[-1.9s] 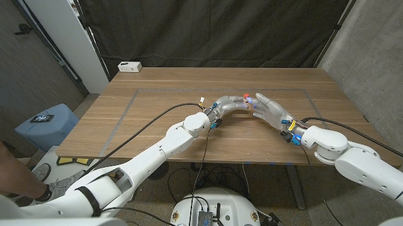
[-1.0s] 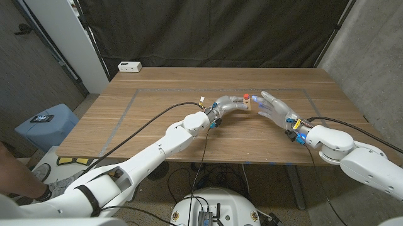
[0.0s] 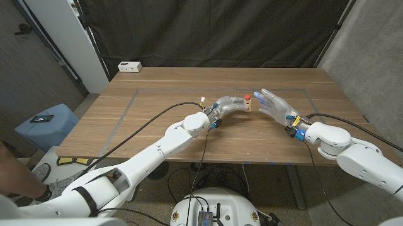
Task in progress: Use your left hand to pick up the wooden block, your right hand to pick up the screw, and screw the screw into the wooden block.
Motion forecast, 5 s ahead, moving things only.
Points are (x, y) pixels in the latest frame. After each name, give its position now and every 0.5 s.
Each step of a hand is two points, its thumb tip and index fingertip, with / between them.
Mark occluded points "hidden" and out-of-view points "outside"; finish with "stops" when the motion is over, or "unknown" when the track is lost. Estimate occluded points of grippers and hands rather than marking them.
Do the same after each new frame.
right robot hand: (262, 90)/(254, 94) (259, 89)/(251, 92) (256, 89)/(248, 93) (255, 90)/(246, 93) (255, 90)/(247, 93) (256, 91)/(248, 94) (256, 91)/(248, 94) (257, 92)/(249, 95) (258, 92)/(249, 96) (257, 93)/(248, 98) (256, 94)/(246, 101)

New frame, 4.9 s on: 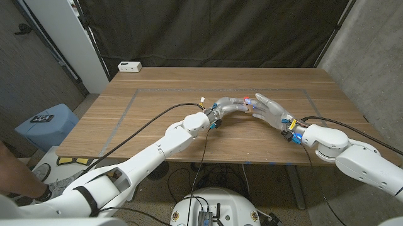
right robot hand: (256, 94)/(246, 100) (256, 95)/(246, 102) (260, 93)/(249, 100) (262, 92)/(252, 99) (264, 91)/(254, 97) (261, 90)/(251, 95) (258, 89)/(248, 94) stops

